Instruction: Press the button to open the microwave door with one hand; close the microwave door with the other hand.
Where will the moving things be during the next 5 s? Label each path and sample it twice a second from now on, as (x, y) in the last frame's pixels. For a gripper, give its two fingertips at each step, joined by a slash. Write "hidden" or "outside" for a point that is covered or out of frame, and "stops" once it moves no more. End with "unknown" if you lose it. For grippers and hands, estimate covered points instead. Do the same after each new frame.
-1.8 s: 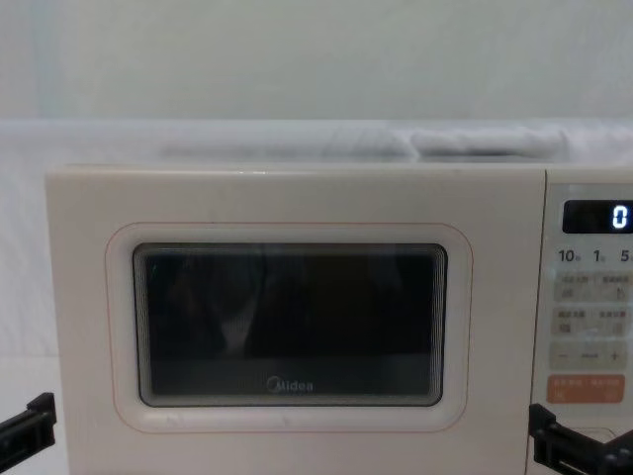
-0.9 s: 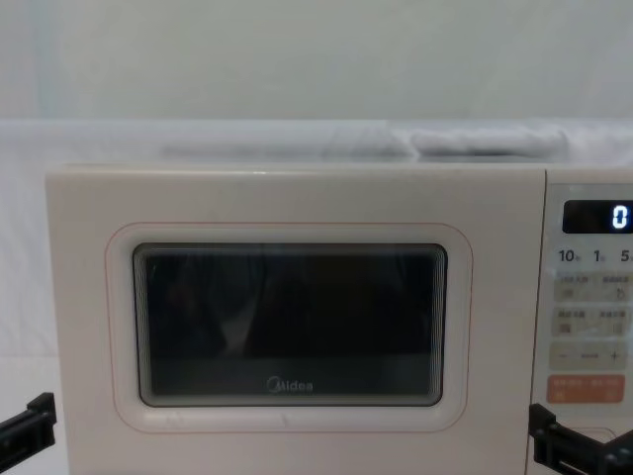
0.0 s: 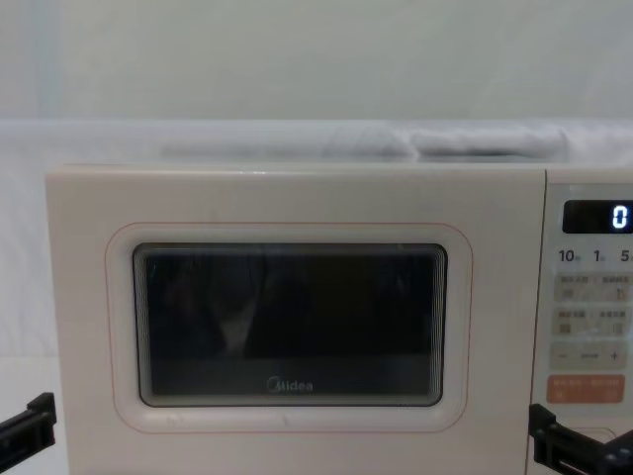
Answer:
right gripper: (537, 418)/(631, 398) (541, 416)/(631, 397) (546, 414)/(630, 396) (572, 410)/(611, 401) (589, 408)/(603, 405) (592, 408)/(601, 406) (592, 408)/(601, 406) (593, 410)/(602, 408) (596, 423)/(605, 421) (599, 435)/(609, 433) (594, 445)/(603, 443)

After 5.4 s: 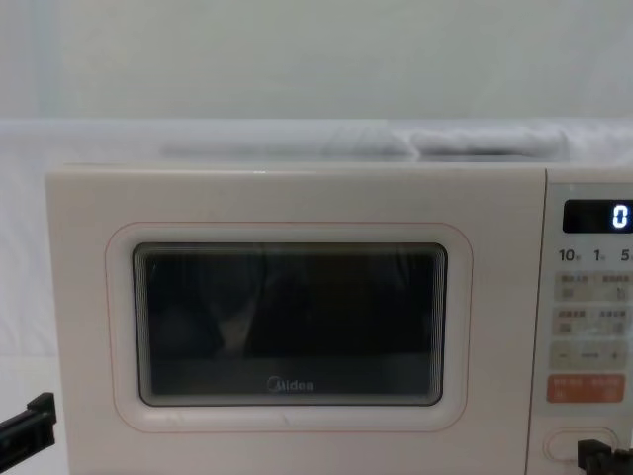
microwave door: (297, 323) (297, 323) (297, 323) (297, 323) (299, 326) (304, 333) (189, 334) (46, 333) stops
right gripper: (585, 452)/(594, 450) (582, 448)/(592, 446) (575, 445)/(585, 443) (570, 445)/(580, 443) (565, 443)/(575, 441) (557, 441)/(567, 439) (558, 440)/(568, 438) (562, 440)/(572, 438) (565, 445)/(575, 443) outside outside

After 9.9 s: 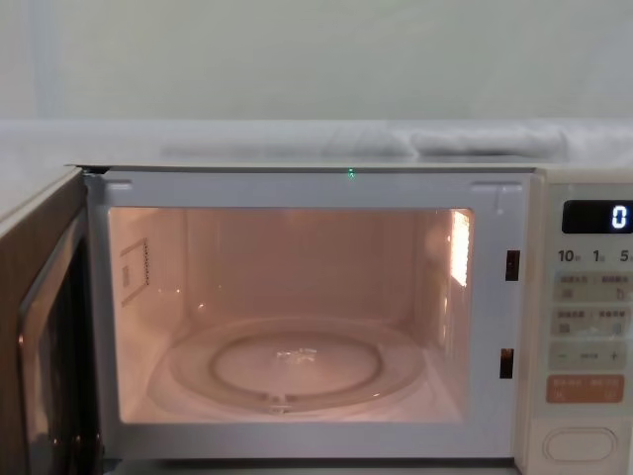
microwave door: (44, 333) (44, 333) (44, 333) (44, 333) (44, 333) (44, 333) (44, 333) (92, 334) (210, 335) (306, 335) (311, 332)
left gripper: outside outside outside outside outside outside outside outside outside (195, 143)/(187, 139) (232, 239)/(223, 235)

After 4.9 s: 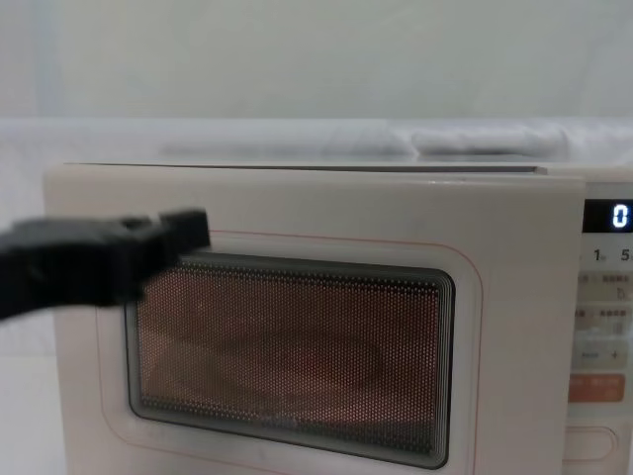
microwave door: (311, 332) (311, 332) (310, 331) (309, 330) (307, 327) (299, 323) (292, 324) (298, 321) stops
left gripper: (206, 230)/(197, 226) (332, 264)/(320, 261) (416, 245)/(404, 242) (438, 226)/(425, 223) (445, 215)/(432, 212) (408, 202)/(396, 200) (400, 203)/(388, 201) (405, 198)/(393, 196) (350, 233)/(338, 230) (279, 277)/(268, 274) outside

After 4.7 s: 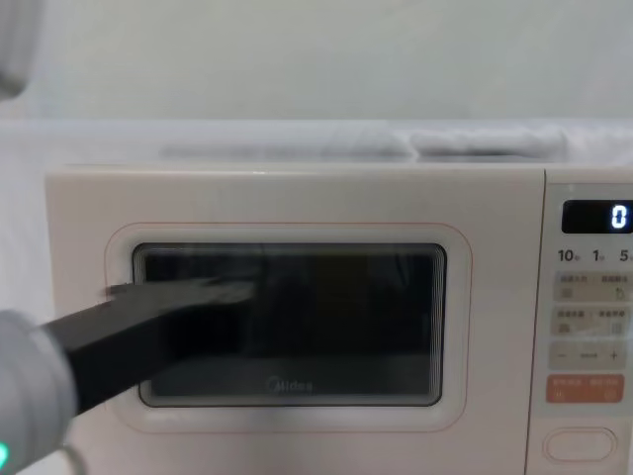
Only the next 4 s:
left gripper: (251, 295)/(239, 292) outside outside outside outside outside (2, 412)/(0, 410) (6, 412)/(1, 410) (11, 413)/(2, 411)

